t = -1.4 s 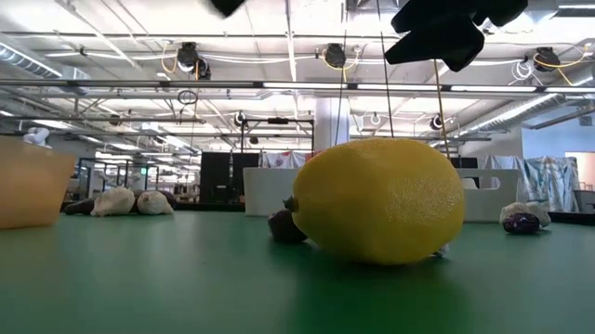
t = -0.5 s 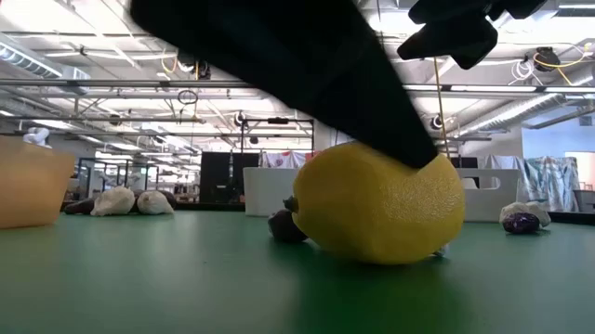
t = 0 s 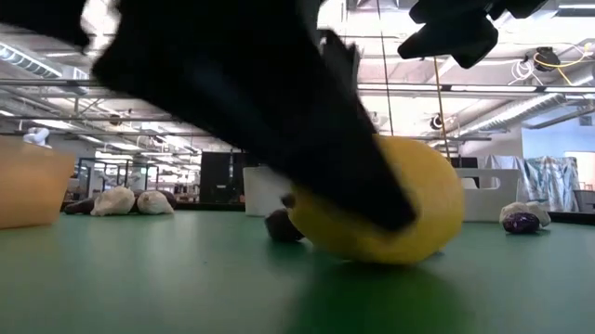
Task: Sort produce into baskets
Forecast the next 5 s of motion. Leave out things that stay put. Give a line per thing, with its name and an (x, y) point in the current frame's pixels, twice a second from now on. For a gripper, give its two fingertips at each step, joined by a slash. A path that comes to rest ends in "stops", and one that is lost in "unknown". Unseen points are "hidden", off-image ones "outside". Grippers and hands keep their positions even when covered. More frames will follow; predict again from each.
yellow lemon: (377, 199) (283, 137) (189, 75) (96, 13) hidden hidden hidden hidden hidden hidden hidden
robot's left gripper: (402, 182)/(408, 216) (397, 206)/(403, 258) (388, 188)/(393, 210) (136, 59)/(68, 7) outside outside outside outside (117, 66)/(93, 44) (153, 133)/(164, 134) (139, 174)/(152, 173)
robot's right gripper: (412, 23)/(400, 55) (412, 23)/(400, 55) (412, 23)/(400, 55) (411, 22)/(400, 54) (411, 23)/(399, 53) (411, 23)/(398, 53) (408, 24)/(396, 53) (405, 27)/(394, 55) (406, 32)/(395, 59) (406, 74)/(394, 92) (403, 83)/(390, 95)

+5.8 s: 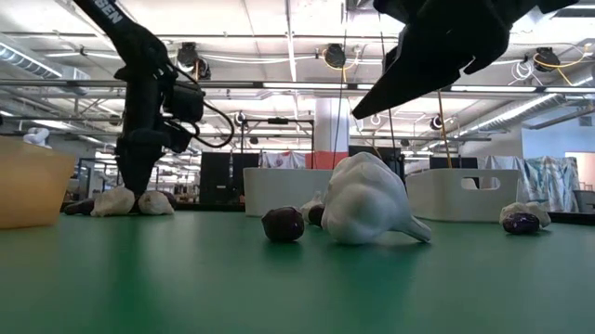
long dark eggplant: (123, 203) (123, 203) (121, 203) (156, 177) (229, 133) (285, 138) (304, 155) (303, 163) hidden hidden hidden
robot's left gripper: (131, 195)/(139, 195) (133, 203)/(140, 203) (132, 202)/(136, 204) (157, 177)/(162, 177) (231, 130)/(237, 130) (286, 134)/(292, 135) (299, 156)/(306, 158) (297, 156)/(307, 158) (287, 112)/(298, 110) (260, 56)/(270, 48) (245, 63)/(251, 49)
robot's right gripper: (359, 113)/(355, 116) (360, 113)/(355, 116) (359, 113)/(355, 116) (366, 110)/(360, 113) (375, 122)/(375, 114) (387, 136)/(392, 130) (399, 125)/(404, 128) (397, 126)/(397, 126) (390, 114)/(390, 115) (376, 112)/(376, 112) (344, 138)/(344, 140)

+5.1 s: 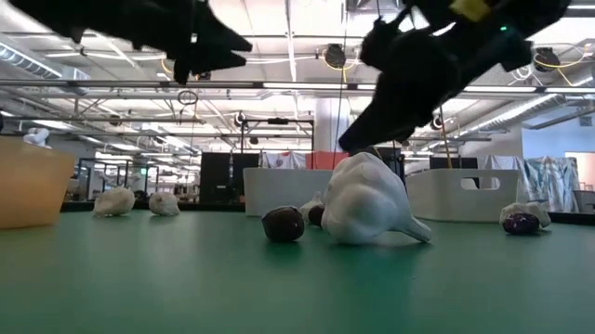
small dark purple eggplant: (330, 216) (330, 216) (330, 217) (317, 182) (292, 114) (306, 130) hidden hidden hidden hidden hidden
robot's left gripper: (246, 59)/(252, 45) (245, 61)/(247, 57) (246, 60)/(247, 56) (246, 62)/(246, 58) (245, 64)/(246, 61) (235, 108)/(236, 106) (226, 128)/(227, 127) stops
robot's right gripper: (339, 147)/(340, 150) (327, 200)/(332, 203) (323, 214)/(330, 214) (311, 175)/(312, 177) (285, 112)/(287, 113) (301, 129)/(306, 130) (304, 126)/(312, 128) (394, 122)/(396, 132) (532, 154)/(502, 162) (533, 182)/(500, 186) (541, 206)/(506, 205)

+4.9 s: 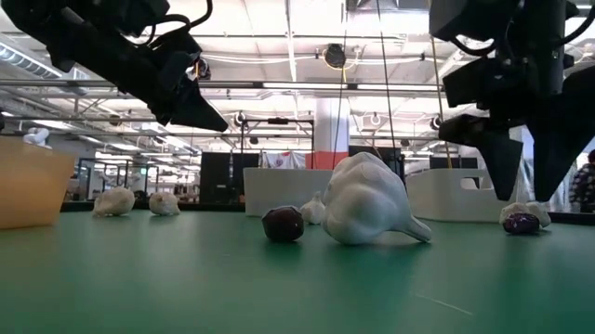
small dark purple eggplant: (522, 224) (539, 224) (544, 223) (426, 145) (326, 105) (317, 129) hidden hidden hidden hidden hidden
robot's left gripper: (226, 128)/(227, 126) (226, 128)/(227, 126) (234, 106)/(235, 105) (234, 105)/(234, 104) (234, 106)/(234, 104) (234, 106)/(234, 104) (234, 106)/(234, 104) (234, 106)/(234, 104) (234, 105)/(235, 103) (234, 107)/(235, 99) (234, 108)/(235, 98)
robot's right gripper: (540, 201)/(506, 201) (548, 230)/(514, 226) (534, 229)/(517, 228) (390, 130)/(388, 130) (318, 104)/(319, 103) (309, 132)/(311, 131) (307, 121)/(313, 122) (325, 86)/(326, 99) (507, 55)/(494, 82) outside outside

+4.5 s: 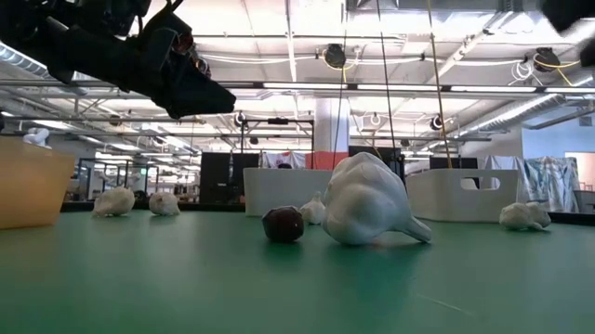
small dark purple eggplant: hidden hidden hidden hidden hidden (372, 113) (327, 112) (313, 123) hidden hidden hidden
robot's left gripper: (234, 107)/(235, 99) (234, 108)/(235, 98) (234, 108)/(235, 99) (233, 108)/(235, 99) (233, 109)/(235, 99) (233, 110)/(235, 100) (227, 127)/(230, 120) (226, 134)/(229, 128) (226, 134)/(229, 128) (229, 106)/(217, 91) (270, 120)/(238, 103)
robot's right gripper: outside outside outside outside outside (356, 121)/(356, 121) (317, 112)/(319, 112) (309, 137)/(313, 136) (299, 125)/(308, 129) (320, 125)/(319, 135) (395, 131)/(385, 146)

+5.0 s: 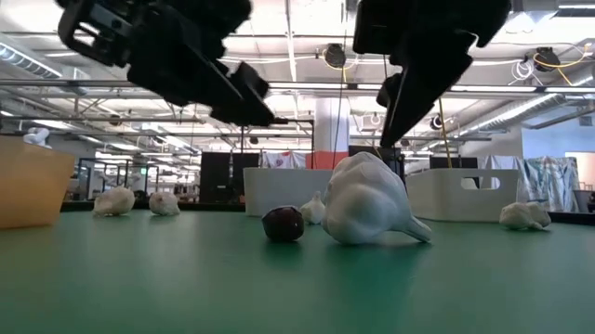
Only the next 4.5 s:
small dark purple eggplant: (284, 225) (284, 225) (281, 226) (280, 211) (286, 147) (301, 135) (295, 140) hidden hidden hidden
robot's left gripper: (270, 120)/(238, 103) (308, 216)/(271, 215) (304, 245)/(268, 249) (292, 241)/(272, 242) (309, 149)/(305, 150) (313, 133)/(315, 133) (301, 141)/(307, 138) (299, 141)/(309, 136) (276, 117)/(286, 110) (216, 94)/(225, 89)
robot's right gripper: (395, 131)/(385, 146) (419, 134)/(402, 147) (412, 129)/(394, 142) (408, 126)/(390, 140) (428, 150)/(409, 150) (472, 140)/(457, 139) (500, 126)/(478, 134) (503, 113)/(476, 123) (498, 106)/(463, 121) (485, 153)/(449, 170)

